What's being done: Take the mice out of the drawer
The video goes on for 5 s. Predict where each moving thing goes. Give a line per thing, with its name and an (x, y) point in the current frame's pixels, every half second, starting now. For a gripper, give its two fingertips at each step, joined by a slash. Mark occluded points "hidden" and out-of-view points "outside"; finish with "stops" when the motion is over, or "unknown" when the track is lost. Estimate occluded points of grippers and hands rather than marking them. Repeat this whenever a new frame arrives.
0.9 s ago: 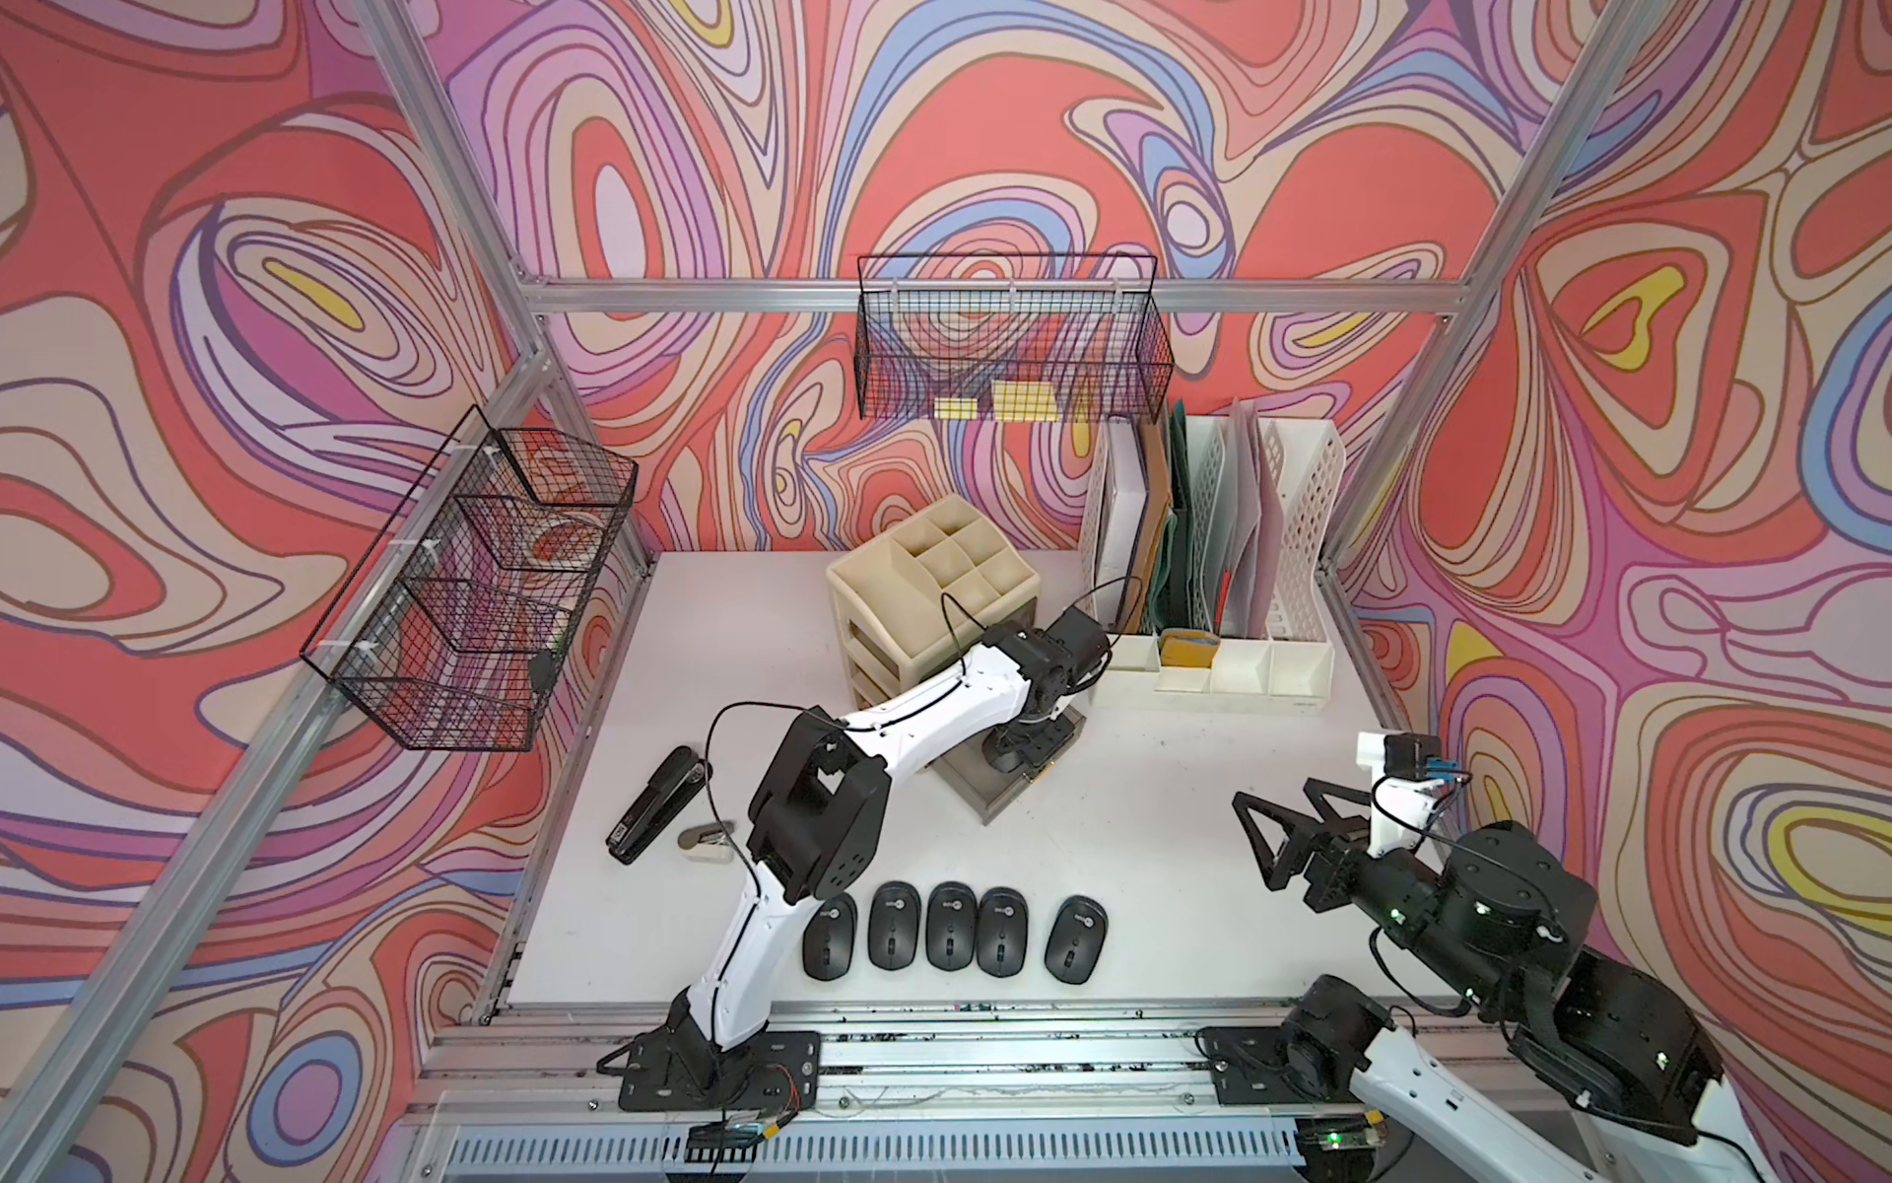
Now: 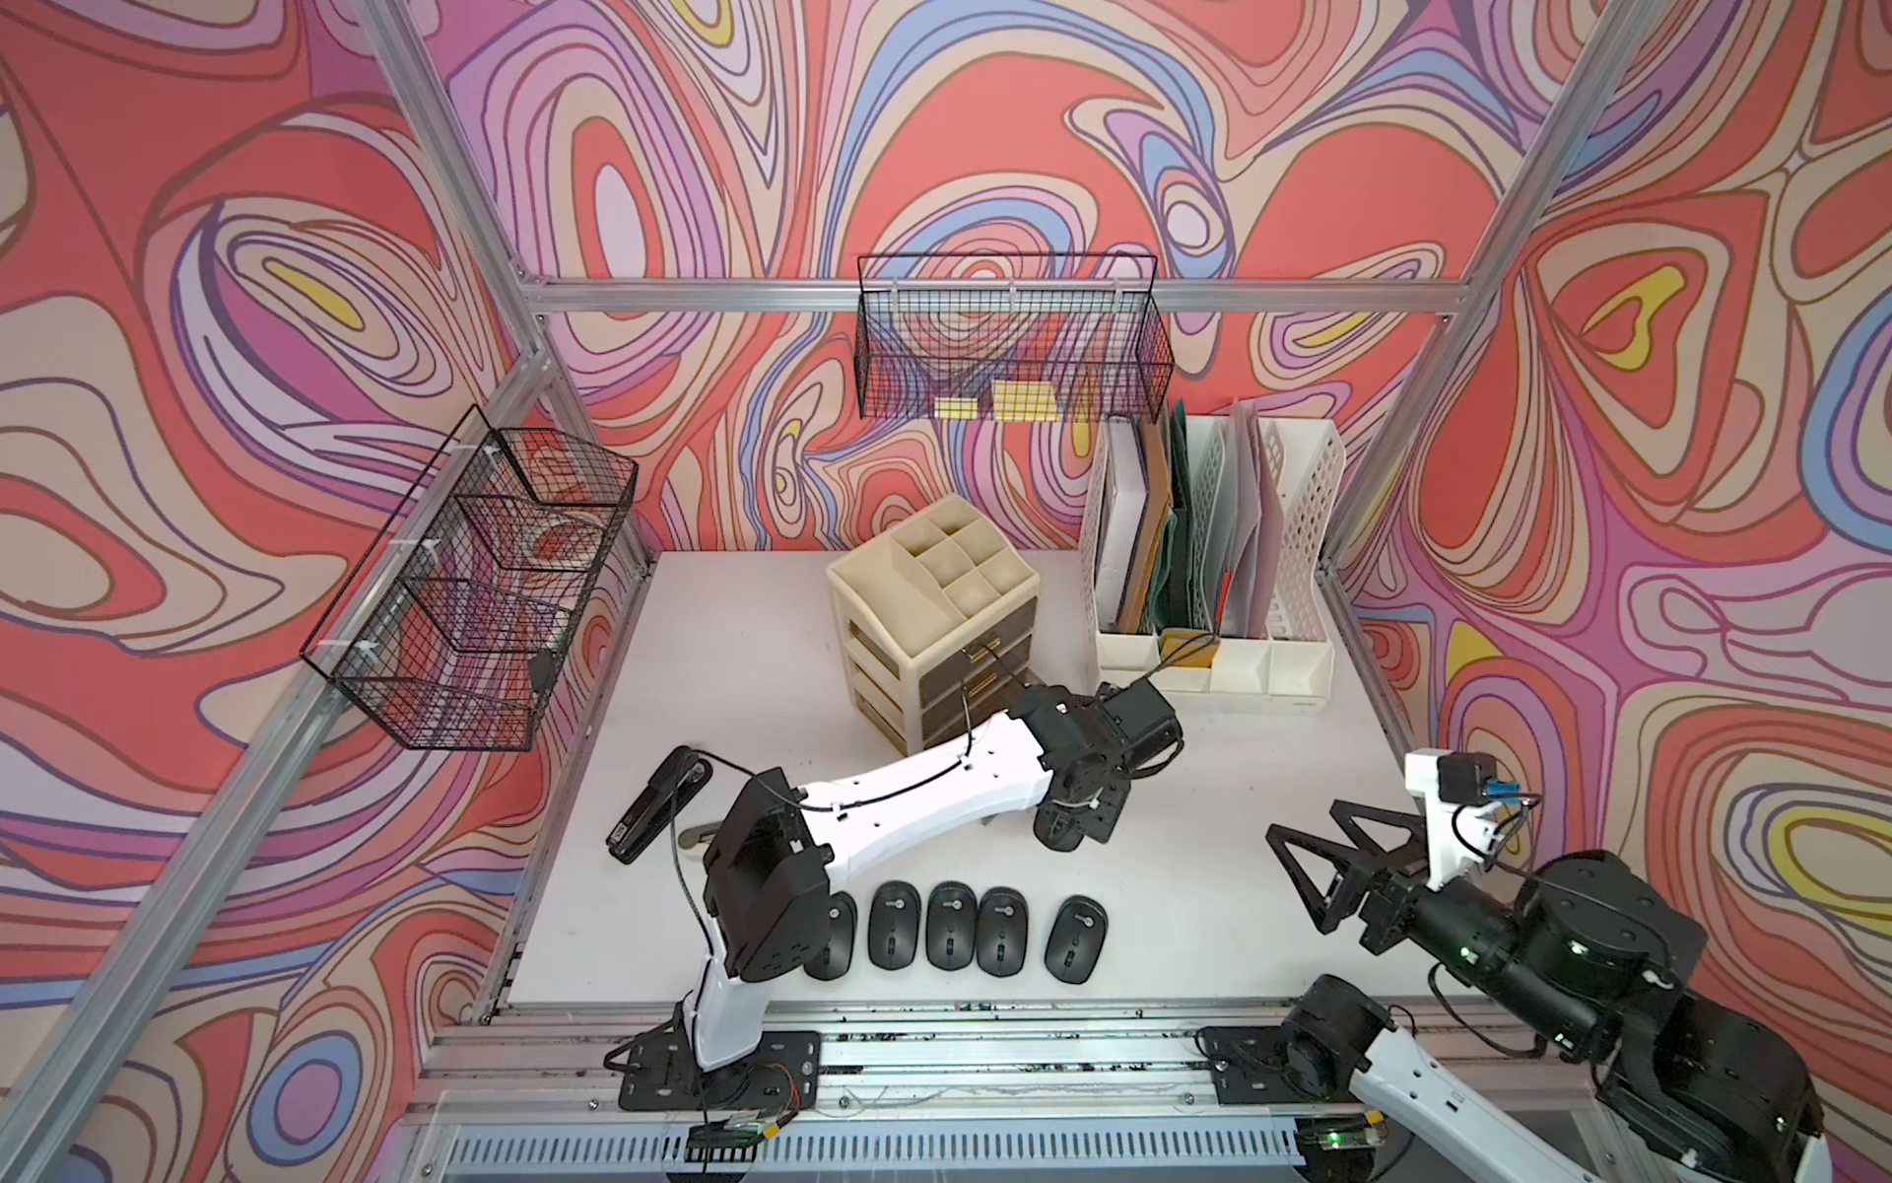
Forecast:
black computer mouse: (1061, 819) (1138, 923) (1147, 958) (1128, 947) (1126, 935) stops
translucent drawer with yellow handle: (1002, 742) (1002, 742) (1002, 742) (1002, 742) (1002, 742) (1002, 742) (1002, 742) (1002, 742) (1002, 742) (995, 736) (964, 711)
robot's left gripper: (1046, 789)/(1096, 813) (1118, 891)/(1176, 911) (1126, 938)/(1182, 953) (1102, 931)/(1155, 942) (1092, 898)/(1173, 914) (1057, 788)/(1139, 813) (950, 628)/(1031, 647) (853, 555)/(934, 572) (837, 555)/(912, 566) stops
robot's right gripper: (1268, 830)/(1331, 808) (1351, 923)/(1401, 885) (1373, 963)/(1415, 926) (1316, 932)/(1357, 908) (1244, 793)/(1294, 795) (1181, 699)/(1236, 716) (1089, 722)/(1133, 735) (1076, 761)/(1090, 769) (1063, 779)/(1065, 780) (1038, 767)/(1040, 769) (1002, 733)/(1004, 734)

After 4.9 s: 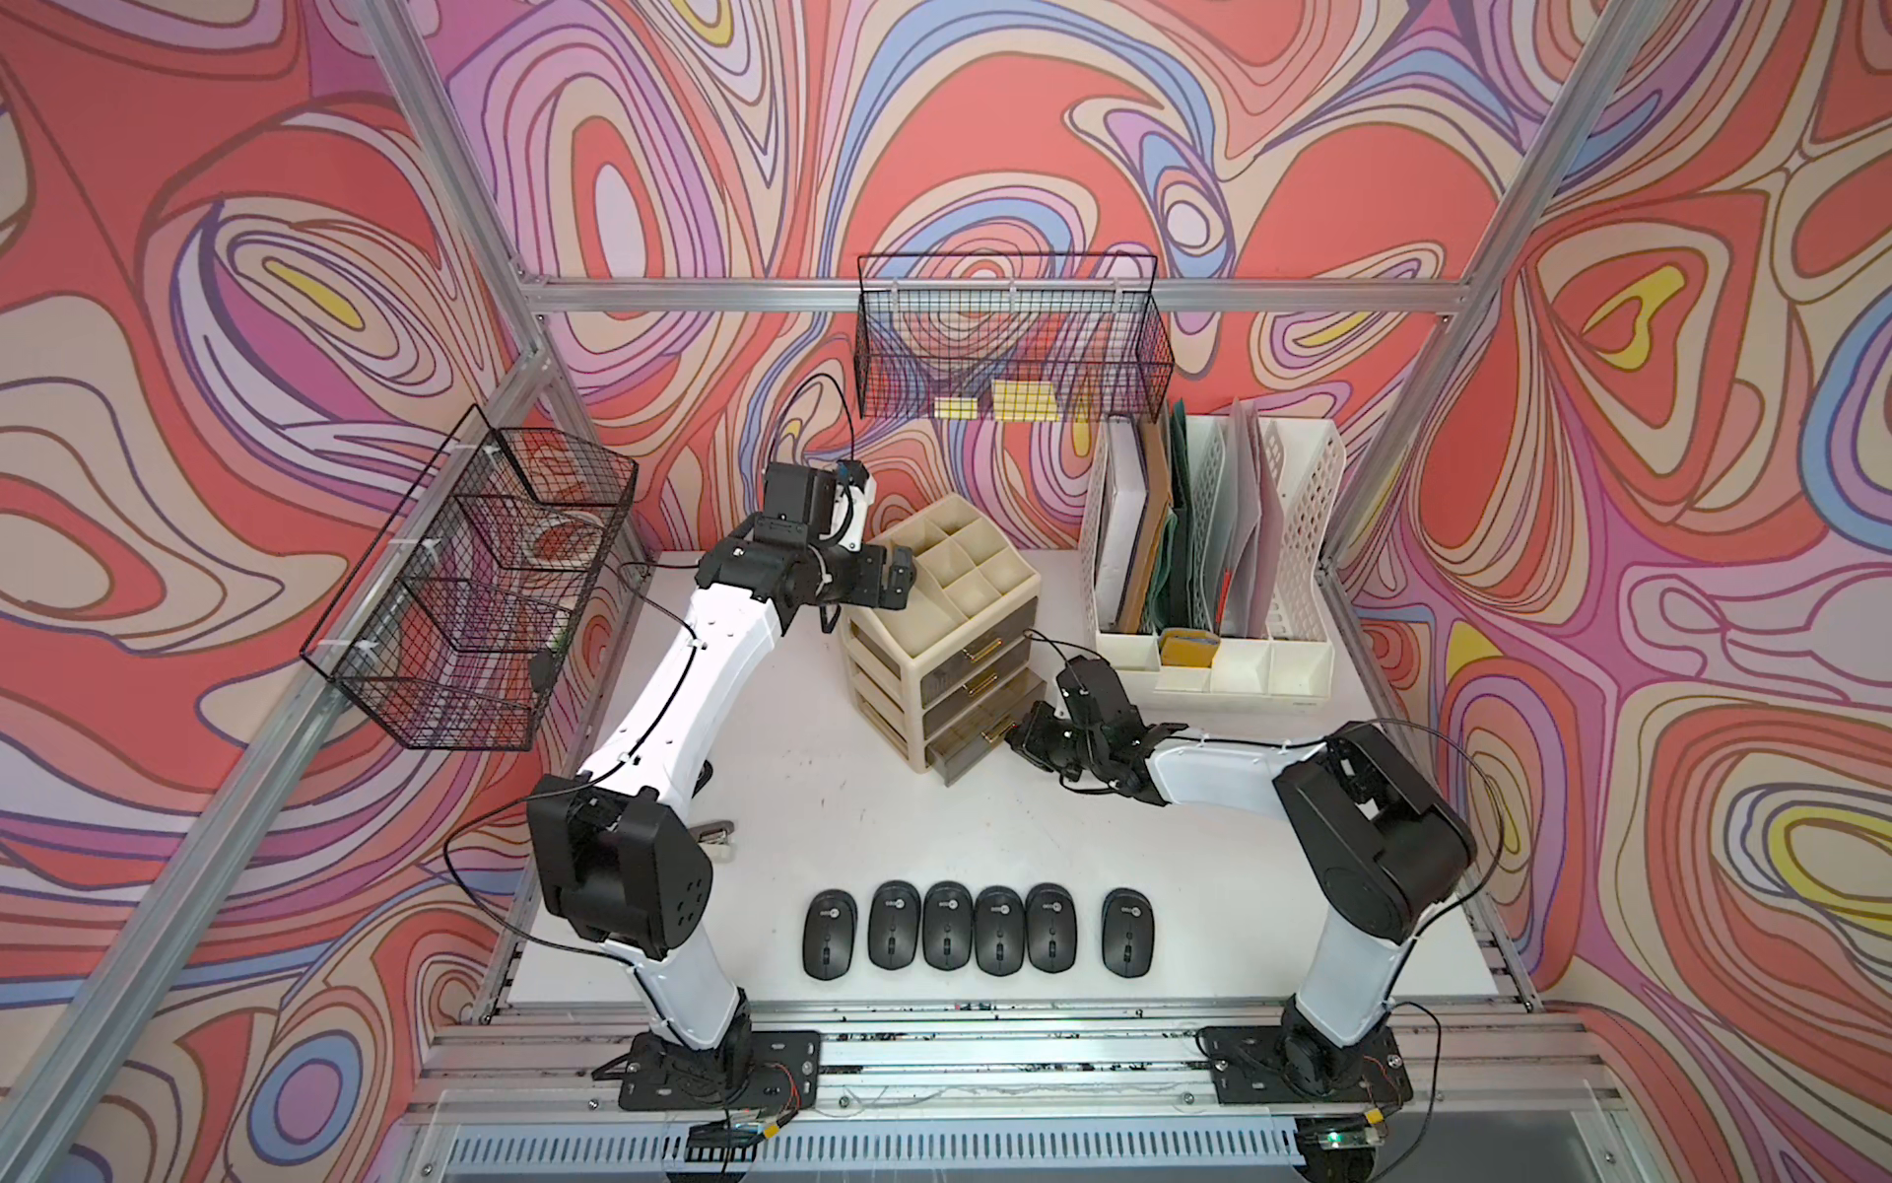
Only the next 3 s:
robot's left gripper: (845, 566)/(915, 576) (846, 567)/(917, 576) (843, 564)/(914, 574) (807, 570)/(887, 582) (751, 705)/(832, 703) (746, 723)/(820, 727) (725, 726)/(797, 726)
robot's right gripper: (1007, 735)/(1009, 736) (985, 715)/(987, 716) (1000, 698)/(1006, 701) (1038, 677)/(1101, 683) (1173, 684)/(1251, 694) (1208, 695)/(1281, 706) (1199, 671)/(1268, 678)

